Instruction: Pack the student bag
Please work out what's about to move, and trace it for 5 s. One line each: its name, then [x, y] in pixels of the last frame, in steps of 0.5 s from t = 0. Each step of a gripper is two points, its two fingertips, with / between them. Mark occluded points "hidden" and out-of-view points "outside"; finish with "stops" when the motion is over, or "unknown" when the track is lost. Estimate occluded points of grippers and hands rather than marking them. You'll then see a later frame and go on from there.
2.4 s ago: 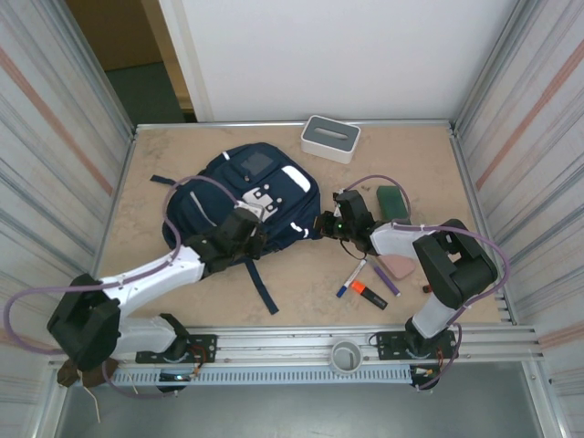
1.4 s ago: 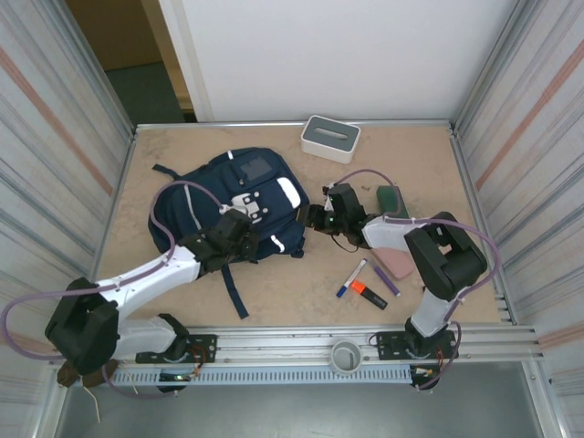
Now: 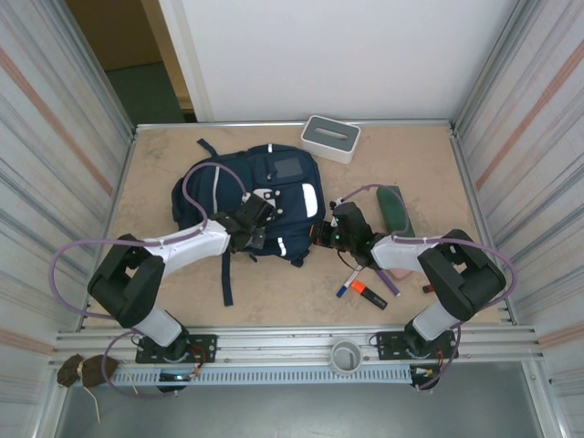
navy blue backpack: [251, 201] [251, 201] [253, 200] [255, 197] [258, 195] [260, 193] [262, 193] [263, 193] [264, 193] [271, 192] [273, 191]
left gripper: [263, 239]/[259, 249] [262, 239]/[258, 249] [255, 238]/[251, 248] [254, 234]/[251, 243] [252, 230]/[250, 238] [255, 229]/[253, 235] [264, 230]/[261, 237] [261, 230]/[259, 237] [250, 227]/[249, 234] [236, 223]/[235, 229] [255, 228]/[251, 238]
right gripper: [313, 229]/[311, 237] [314, 228]/[312, 236] [317, 226]/[315, 235] [313, 218]/[312, 227] [310, 209]/[310, 220] [303, 205]/[303, 216] [291, 206]/[290, 216] [291, 205]/[289, 214] [296, 203]/[294, 211] [303, 199]/[301, 207] [306, 199]/[304, 207]

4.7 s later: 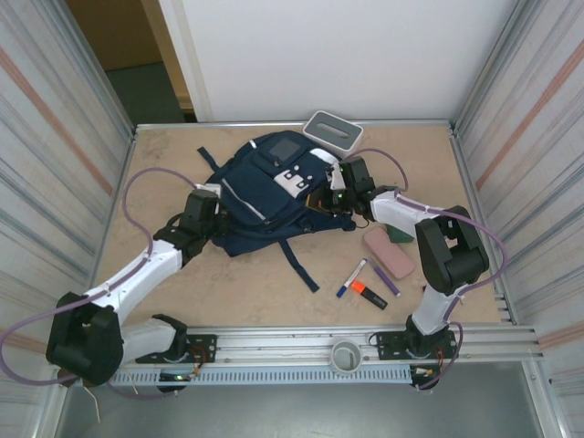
left gripper: [229, 222]/[228, 228] [272, 232]/[266, 245] [276, 234]/[269, 245] [271, 233]/[266, 243] [270, 232]/[266, 241] [268, 231]/[264, 239] [266, 229]/[263, 238] [265, 228]/[262, 236] [266, 231]/[262, 240] [267, 231]/[263, 242] [264, 225]/[262, 232]

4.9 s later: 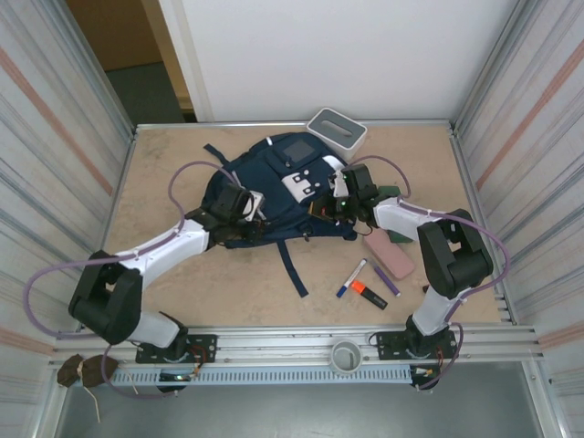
left gripper: [266, 226]/[263, 234] [261, 221]/[259, 229] [262, 221]/[260, 229] [265, 229]/[261, 240] [266, 234]/[262, 245] [266, 234]/[263, 243] [265, 228]/[262, 236] [265, 224]/[262, 232] [250, 236]/[248, 244] [251, 237]/[249, 245] [249, 233]/[247, 240]
right gripper: [311, 205]/[309, 213] [311, 204]/[309, 211] [313, 203]/[311, 211] [312, 206]/[310, 214] [313, 207]/[311, 214] [313, 207]/[311, 214] [313, 206]/[311, 213] [314, 204]/[312, 212] [300, 206]/[304, 220] [266, 222]/[274, 231] [266, 213]/[272, 221]

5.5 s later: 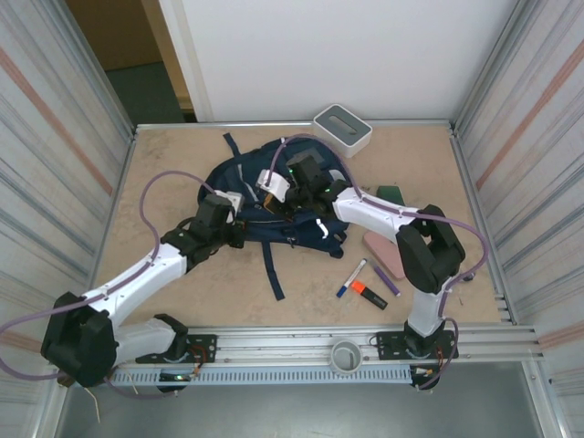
navy blue backpack: [275, 194] [281, 197] [288, 200] stops
left gripper: [246, 228]/[245, 235] [249, 223]/[247, 230] [251, 217]/[250, 225] [251, 218]/[249, 226] [249, 221]/[247, 228] [233, 211]/[233, 218] [239, 221]/[238, 228] [251, 230]/[250, 237] [254, 232]/[253, 239] [254, 232]/[253, 239] [238, 223]/[238, 230]
right gripper: [266, 204]/[271, 211] [268, 201]/[273, 208] [270, 198]/[275, 205] [270, 198]/[275, 206] [269, 200]/[275, 207] [272, 203]/[277, 210] [270, 199]/[275, 205] [288, 208]/[294, 218] [272, 214]/[280, 225] [264, 215]/[272, 224] [270, 213]/[276, 220]

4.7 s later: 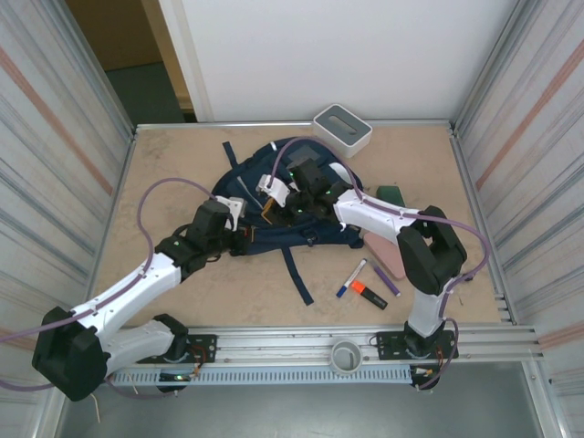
navy blue backpack: [285, 196] [286, 203] [280, 204] [259, 202] [261, 202] [262, 202] [264, 205] [264, 207] [265, 207] stops
left gripper: [254, 232]/[253, 239] [227, 217]/[228, 224] [224, 216]/[224, 223] [236, 228]/[236, 235] [240, 231]/[240, 238] [237, 229]/[237, 236] [218, 219]/[220, 225] [211, 204]/[214, 211] [212, 196]/[214, 203] [228, 194]/[228, 200] [243, 191]/[241, 198]
right gripper: [263, 214]/[270, 223] [275, 213]/[280, 219] [283, 204]/[288, 211] [300, 201]/[308, 211] [268, 230]/[277, 239] [264, 222]/[274, 228] [278, 211]/[284, 216] [279, 202]/[285, 208] [288, 196]/[294, 203] [309, 192]/[315, 203] [331, 188]/[335, 203]

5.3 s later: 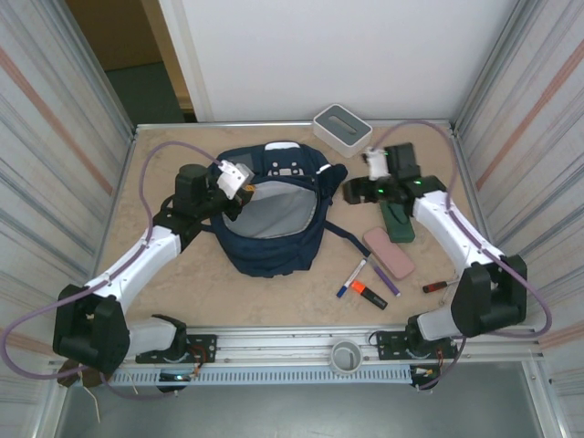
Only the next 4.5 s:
dark green case: [395, 214] [370, 212] [345, 210] [320, 208] [290, 208] [275, 213] [269, 215] [257, 209] stops
left gripper: [253, 190]/[249, 196] [251, 185]/[248, 191] [250, 180]/[247, 186] [248, 175]/[246, 182] [249, 167]/[249, 173] stops
right gripper: [344, 185]/[348, 203] [334, 194]/[339, 211] [324, 203]/[330, 220] [314, 213]/[321, 229] [283, 213]/[291, 225] [274, 224]/[282, 235] [274, 233]/[282, 244] [257, 222]/[265, 233] [300, 212]/[304, 227] [362, 227]/[360, 245]

